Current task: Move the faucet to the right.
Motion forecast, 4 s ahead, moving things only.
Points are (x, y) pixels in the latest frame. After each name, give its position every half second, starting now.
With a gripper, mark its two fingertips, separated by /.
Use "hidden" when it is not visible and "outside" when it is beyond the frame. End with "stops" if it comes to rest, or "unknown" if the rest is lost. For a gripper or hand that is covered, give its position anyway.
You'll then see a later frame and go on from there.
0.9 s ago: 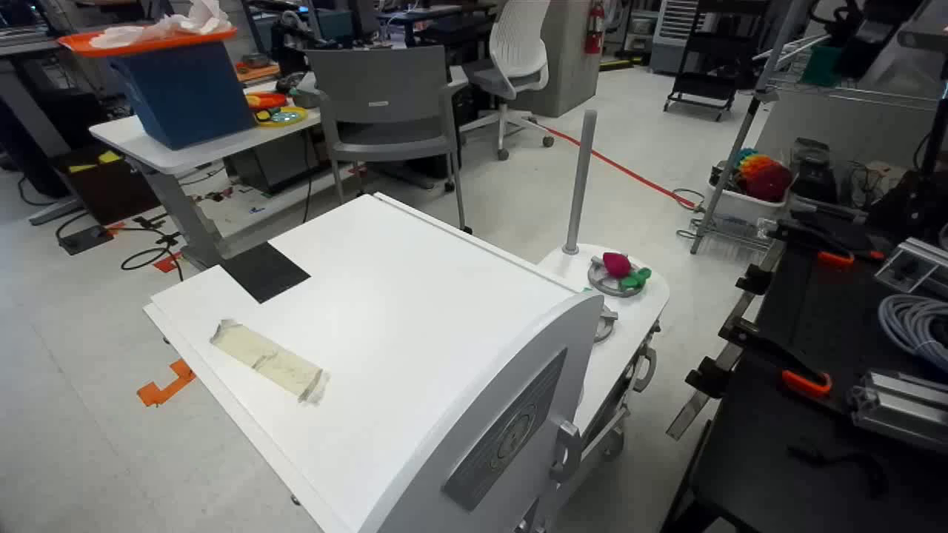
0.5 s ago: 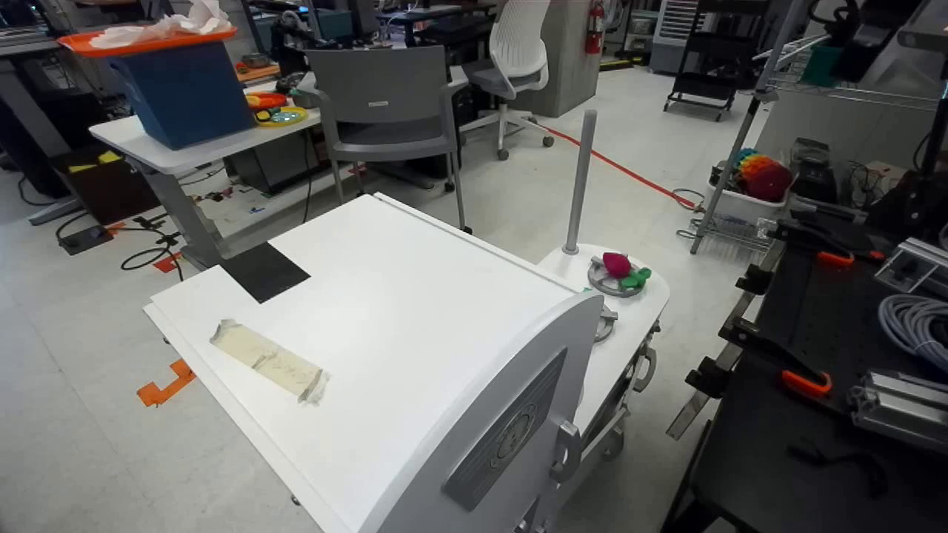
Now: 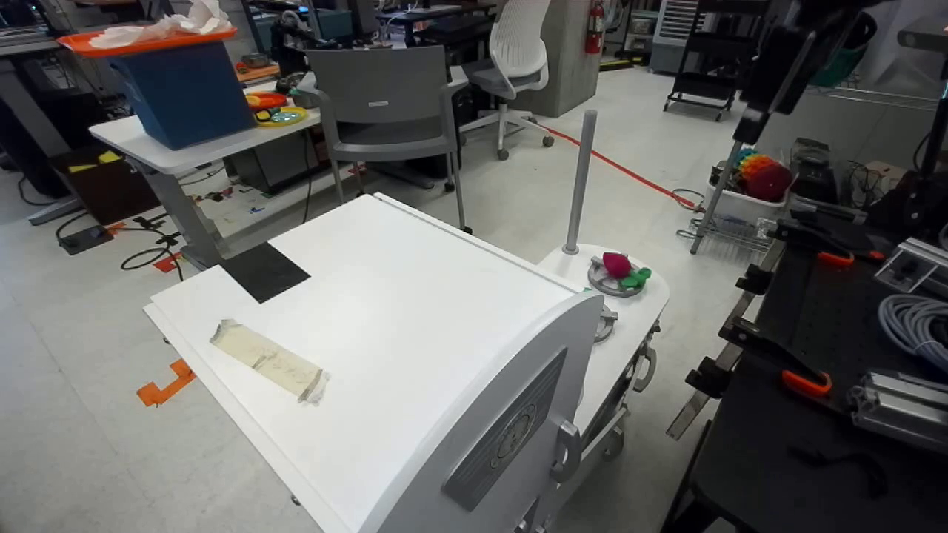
gripper: (779, 110)/(746, 138) (694, 189)/(663, 213) (621, 238)/(593, 264) (581, 272)/(554, 300) (567, 304)/(541, 333) (552, 311)/(530, 343) (544, 298)/(523, 330) (576, 241)/(551, 266) (616, 196)/(586, 217)

